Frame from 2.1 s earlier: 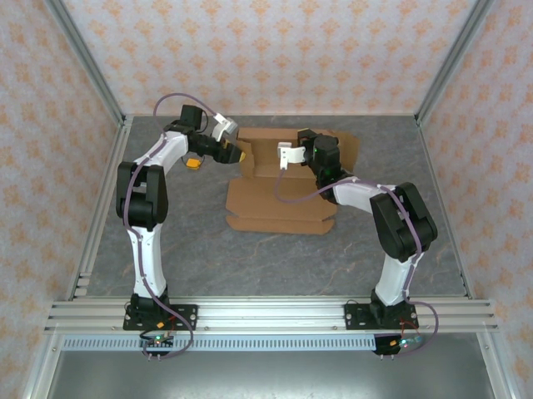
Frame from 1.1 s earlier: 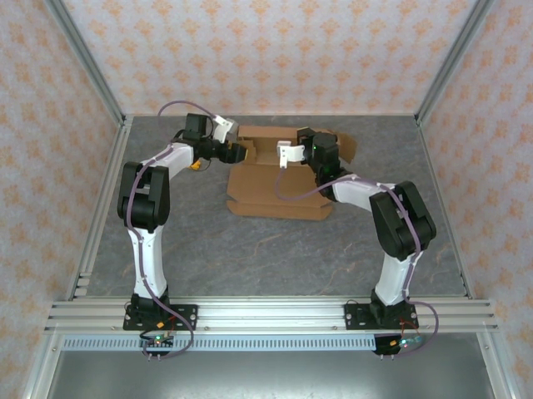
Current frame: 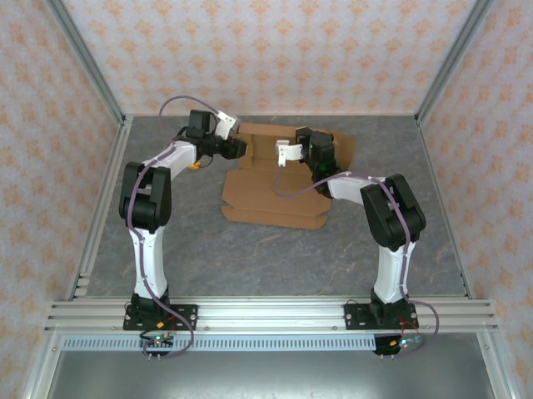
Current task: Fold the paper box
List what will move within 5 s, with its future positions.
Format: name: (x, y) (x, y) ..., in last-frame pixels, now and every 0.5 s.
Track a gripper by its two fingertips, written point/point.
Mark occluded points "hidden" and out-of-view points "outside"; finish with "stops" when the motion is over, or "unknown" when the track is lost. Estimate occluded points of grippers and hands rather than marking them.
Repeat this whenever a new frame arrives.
robot's left gripper: (239, 143)/(247, 147) (239, 142)/(247, 145) (240, 140)/(247, 142) (237, 140)/(243, 141) (232, 139)/(243, 142) (229, 140)/(242, 143) (226, 144)/(241, 146) (230, 145)/(238, 146) (230, 144)/(239, 144) (227, 147)/(244, 146) (230, 154)/(249, 156)

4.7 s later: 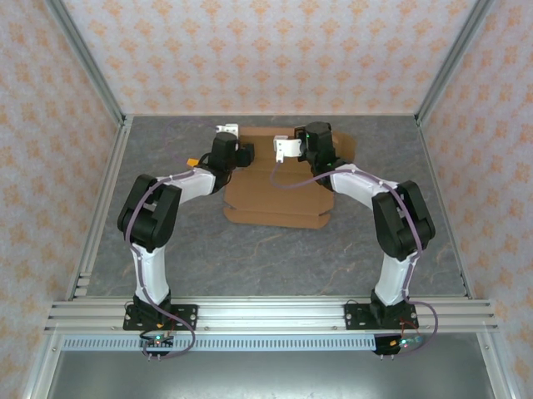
robot's left gripper: (230, 146)/(248, 146) (225, 153)/(245, 155) (213, 129)/(230, 123) (225, 135)/(239, 128) (233, 134)/(240, 129) (231, 136)/(241, 129) (216, 141)/(234, 138) (224, 150)/(237, 152) (228, 144)/(237, 146) (232, 146)/(237, 147) (233, 146)/(234, 146)

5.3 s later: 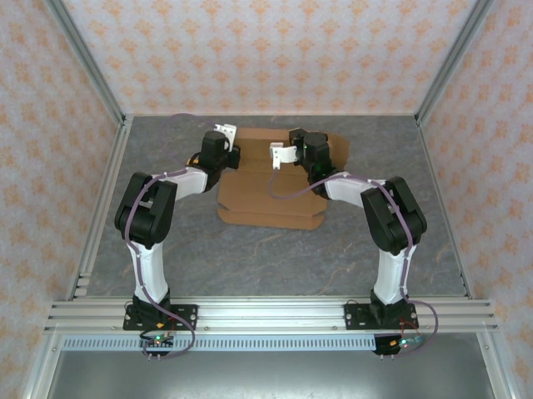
robot's left gripper: (233, 146)/(235, 147) (231, 148)/(232, 148) (224, 150)/(225, 150) stops
robot's right gripper: (292, 134)/(292, 132) (289, 147)/(288, 132) (288, 150)/(302, 129) (306, 129)/(331, 126) (302, 130)/(323, 136) (294, 137)/(308, 144) (301, 136)/(320, 147) (312, 170)/(331, 179) (308, 173)/(323, 181) (309, 165)/(320, 171) (302, 164)/(309, 168)

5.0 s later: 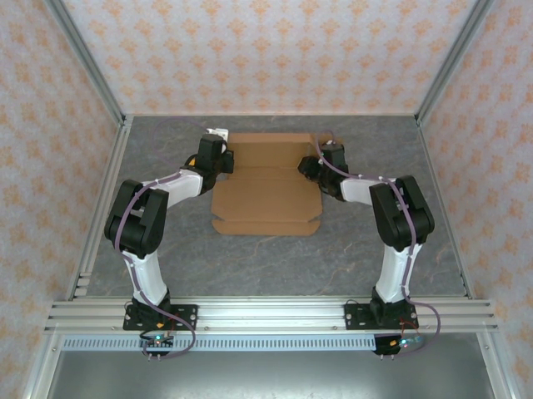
robot's right gripper: (302, 164)/(309, 168) (297, 166)/(304, 170) (314, 163)/(329, 168) (343, 139)/(359, 145) (332, 134)/(345, 137) (330, 142)/(339, 143) (331, 147)/(335, 148) (327, 154)/(329, 154) (321, 156)/(323, 156) (311, 155)/(313, 155) (315, 150)/(317, 150)

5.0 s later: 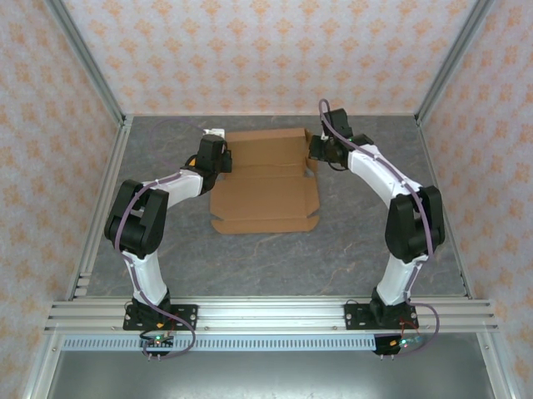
robot's right gripper: (315, 150)/(317, 150) (315, 143)/(318, 143) (317, 141)/(320, 141) (319, 154)/(338, 153) (323, 184)/(335, 186) (319, 184)/(322, 185) (319, 186)/(321, 186) (323, 167)/(338, 170) (323, 155)/(338, 156) (328, 153)/(330, 153) (321, 155)/(321, 155)

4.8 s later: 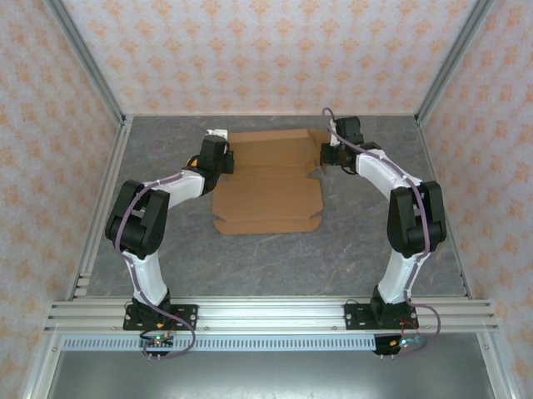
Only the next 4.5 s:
robot's right gripper: (327, 154)/(327, 154) (316, 159)/(316, 159) (308, 166)/(308, 166) (306, 166)/(307, 166) (302, 173)/(311, 173) (311, 174)/(331, 172) (339, 147)/(354, 151) (323, 149)/(335, 146) (313, 157)/(321, 152) (309, 159)/(316, 153)

